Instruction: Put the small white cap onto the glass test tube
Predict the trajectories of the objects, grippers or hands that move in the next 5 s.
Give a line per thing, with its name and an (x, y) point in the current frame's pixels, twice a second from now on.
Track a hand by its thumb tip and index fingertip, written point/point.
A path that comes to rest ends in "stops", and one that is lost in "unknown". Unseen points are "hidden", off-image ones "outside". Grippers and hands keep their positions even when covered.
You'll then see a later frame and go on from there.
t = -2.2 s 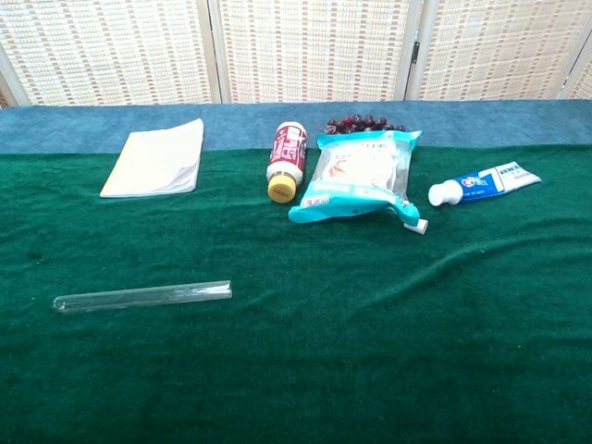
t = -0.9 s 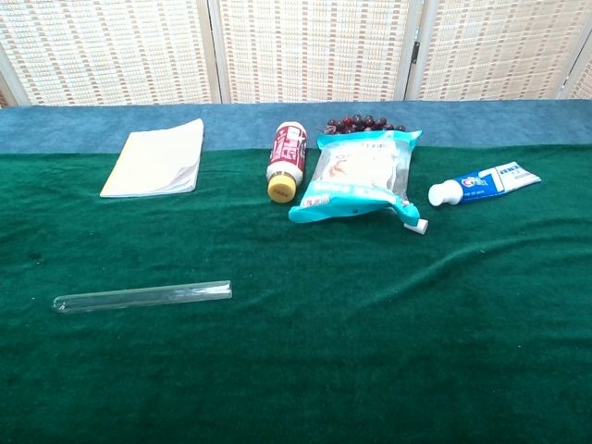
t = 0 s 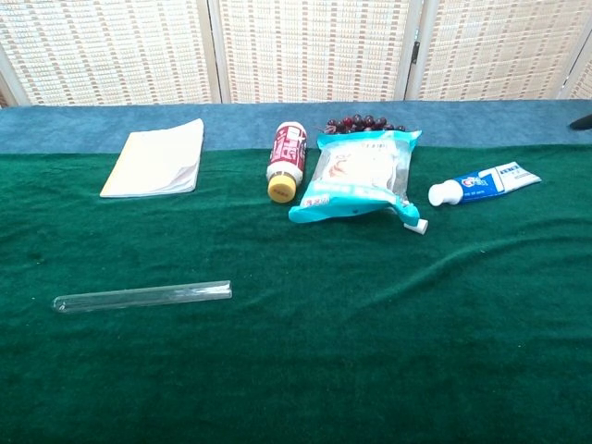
small white cap: (415, 225) (415, 225) (415, 225) (421, 226) (430, 229) (432, 229) (435, 232) (440, 237) (443, 241) (450, 246) (467, 253)
right hand: (590, 171)/(571, 126) (521, 218)/(466, 193) (477, 230)/(429, 211) (475, 241)/(428, 221) (535, 243)/(477, 218) (492, 231)/(441, 209) (476, 241)/(428, 220) (496, 242)/(446, 220) (497, 244)/(448, 223) (488, 256)/(440, 236) (519, 265)/(465, 243)

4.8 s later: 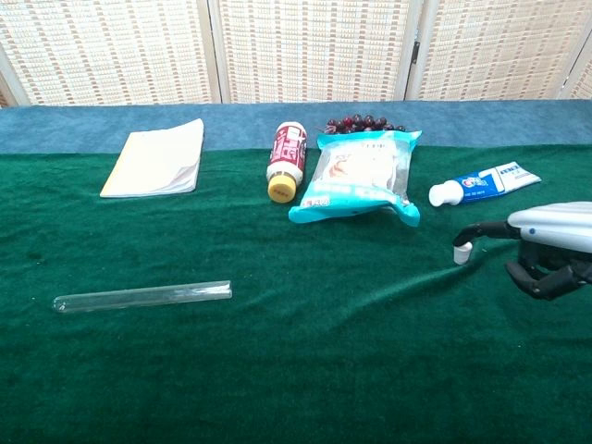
small white cap: (462, 253) (467, 252) (463, 250) (463, 250) (463, 250) (463, 250) (463, 250) (463, 250) (465, 250) (472, 234) (498, 203)
right hand: (509, 265)/(456, 243) (523, 259)/(469, 239) (521, 247)/(479, 219) (515, 245)/(496, 198) (491, 256)/(481, 219) (480, 259)/(467, 228) (473, 256)/(459, 230) (468, 255)/(457, 237) (467, 255)/(459, 240) (476, 239)/(466, 225) (505, 207)/(492, 194)

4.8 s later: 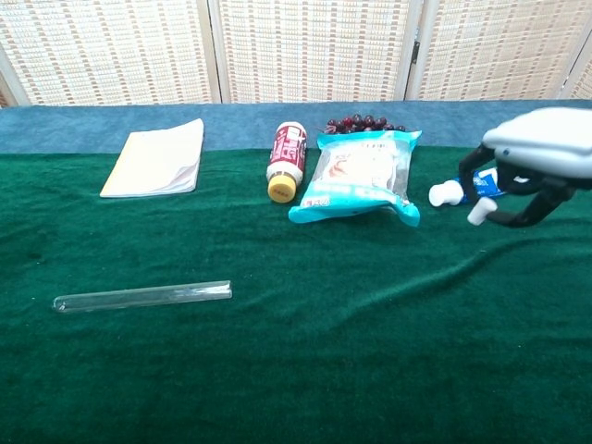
small white cap: (482, 211) (523, 192) (538, 193) (545, 194) (551, 194) (554, 196) (555, 198) (544, 181) (498, 142) (395, 85) (316, 76)
clear glass test tube: (142, 297) (142, 297) (142, 297) (146, 287) (149, 280) (149, 278) (148, 281) (154, 262) (165, 227) (185, 184) (203, 178)
left hand: outside (62, 290)/(103, 238) (103, 305)/(144, 253) (108, 296)/(143, 248) (126, 289)/(153, 255) (140, 291)/(159, 266) (144, 292)/(158, 273) (147, 274)/(159, 255) (155, 244)/(165, 224) (175, 210)/(185, 191) (195, 203)/(205, 186)
right hand: (488, 215)/(475, 201) (529, 196)/(516, 183) (545, 198)/(532, 184) (551, 198)/(538, 186) (557, 199)/(544, 186) (560, 200)/(547, 187) (561, 202)/(548, 190) (551, 184)/(538, 171) (508, 146)/(493, 131) (409, 89)/(390, 73) (330, 78)/(310, 62)

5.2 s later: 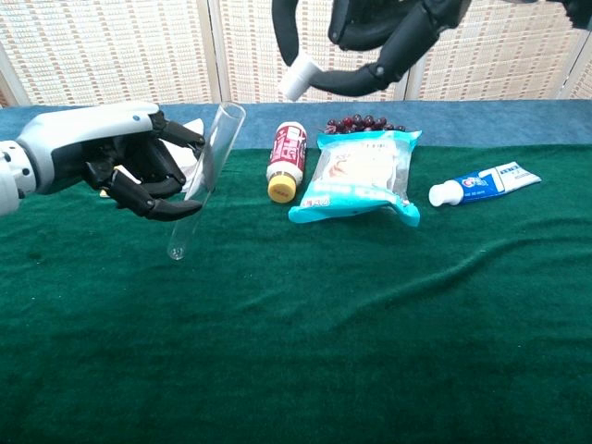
small white cap: (300, 78) (266, 86) (249, 90) (242, 98) (246, 106) (245, 120) (241, 129) (223, 134) (171, 131) (144, 153) (183, 216)
clear glass test tube: (207, 179) (211, 180) (216, 180) (215, 180) (212, 183) (201, 189) (194, 191) (189, 189) (165, 179) (128, 177) (141, 208)
left hand: (200, 205)/(209, 188) (204, 206)/(213, 190) (210, 207)/(219, 191) (210, 206)/(219, 190) (206, 204)/(214, 187) (204, 201)/(212, 186) (201, 198)/(210, 185) (195, 202)/(202, 190) (171, 193)/(180, 186) (132, 192)/(141, 181) (149, 222)/(159, 205)
right hand: (313, 80)/(292, 63) (277, 89)/(257, 73) (259, 92)/(240, 78) (251, 100)/(234, 86) (255, 109)/(238, 94) (253, 124)/(237, 110) (249, 133)/(234, 119) (255, 133)/(216, 103) (290, 106)/(235, 49) (402, 51)/(354, 0) (442, 64)/(392, 3)

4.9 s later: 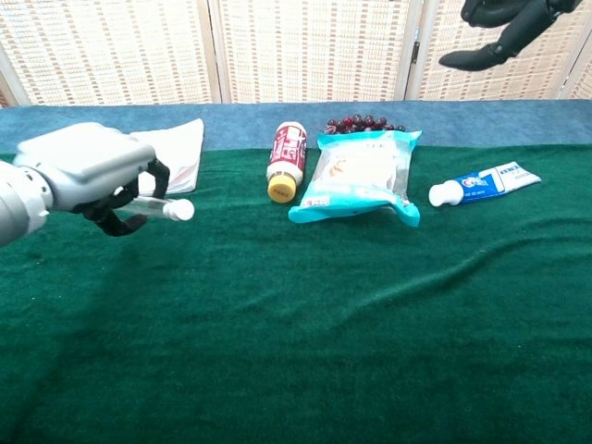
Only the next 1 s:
small white cap: (179, 210) (202, 239) (217, 264)
clear glass test tube: (137, 203) (156, 227) (169, 243)
left hand: (145, 218)/(155, 201) (162, 239)/(171, 225) (165, 242)/(187, 218)
right hand: (441, 61)/(391, 0) (445, 76)/(397, 15) (463, 77)/(416, 15)

